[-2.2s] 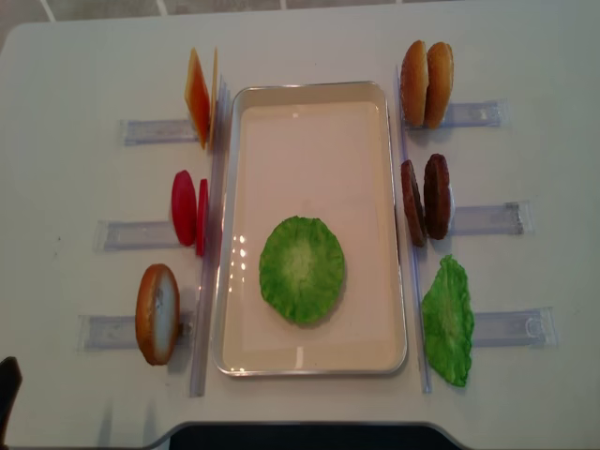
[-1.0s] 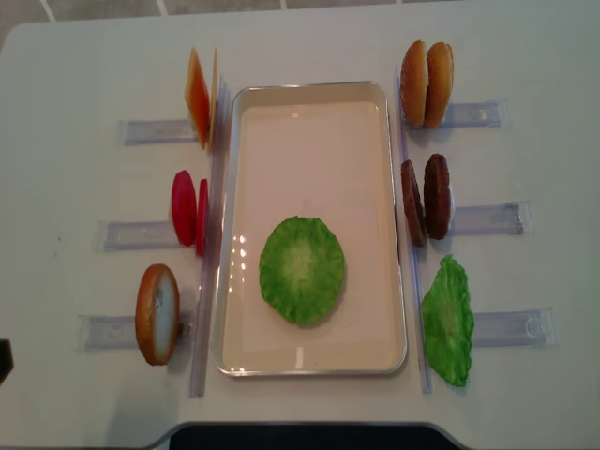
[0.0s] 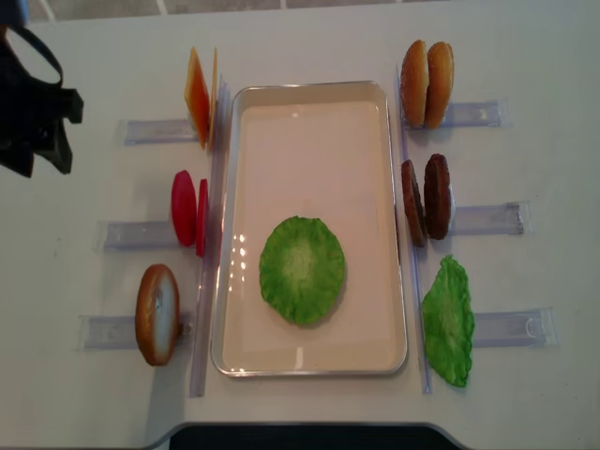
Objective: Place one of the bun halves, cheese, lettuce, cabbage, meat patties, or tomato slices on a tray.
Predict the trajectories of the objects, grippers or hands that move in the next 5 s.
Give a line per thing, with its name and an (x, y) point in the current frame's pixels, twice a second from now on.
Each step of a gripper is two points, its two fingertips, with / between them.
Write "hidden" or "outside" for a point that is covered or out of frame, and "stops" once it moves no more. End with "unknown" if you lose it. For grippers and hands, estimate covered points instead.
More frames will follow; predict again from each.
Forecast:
red tomato slice: (202, 217) (202, 217) (202, 217) (202, 217) (202, 217) (202, 217) (202, 217) (202, 217) (202, 217) (207, 209) (217, 196)
robot's left gripper: (1, 189)/(42, 183) (8, 158)/(47, 153) (12, 159)/(51, 154) (64, 157)/(102, 151) (167, 164)/(206, 159) (192, 188)/(229, 185) (189, 204)/(225, 204) (181, 203)/(217, 205) (182, 216)/(217, 218) (197, 222)/(203, 222) (210, 195)/(216, 195)

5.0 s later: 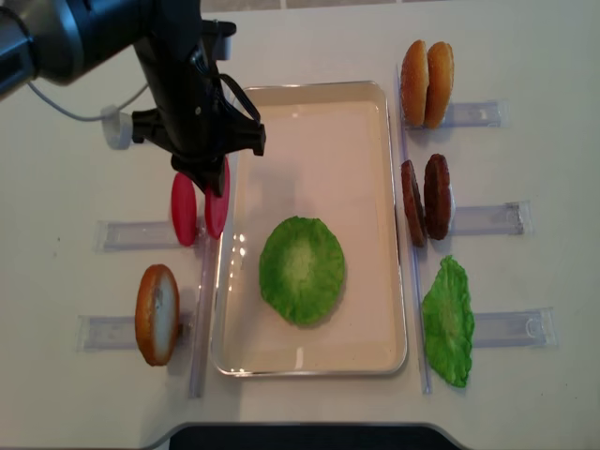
red tomato slice: (217, 196) (235, 223) (277, 271) (304, 274) (311, 275) (309, 275) (306, 276) stops
robot's left gripper: (210, 195)/(216, 195) (234, 233)/(240, 232) (282, 277)/(287, 277) (316, 262)/(320, 261) (319, 269)/(323, 268) (314, 268)/(325, 267) (281, 263)/(330, 262) (281, 241)/(332, 244) (244, 190)/(297, 192) (82, 200)/(147, 204) outside/(56, 245)

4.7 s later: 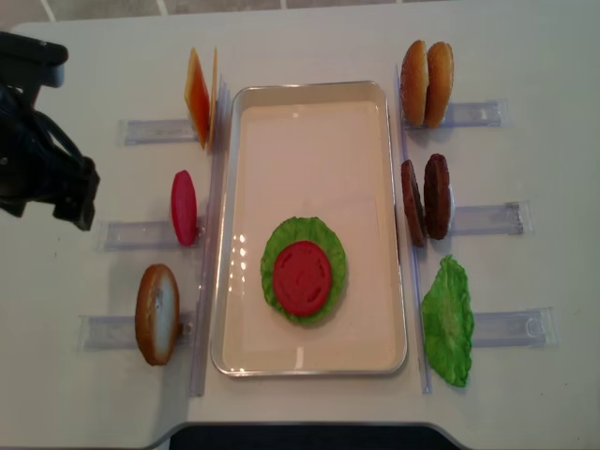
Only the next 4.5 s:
robot's left gripper: (3, 222)/(77, 228) outside/(58, 286) outside/(56, 366) outside/(57, 353) outside/(30, 344) outside outside/(0, 343) outside/(4, 343) outside outside

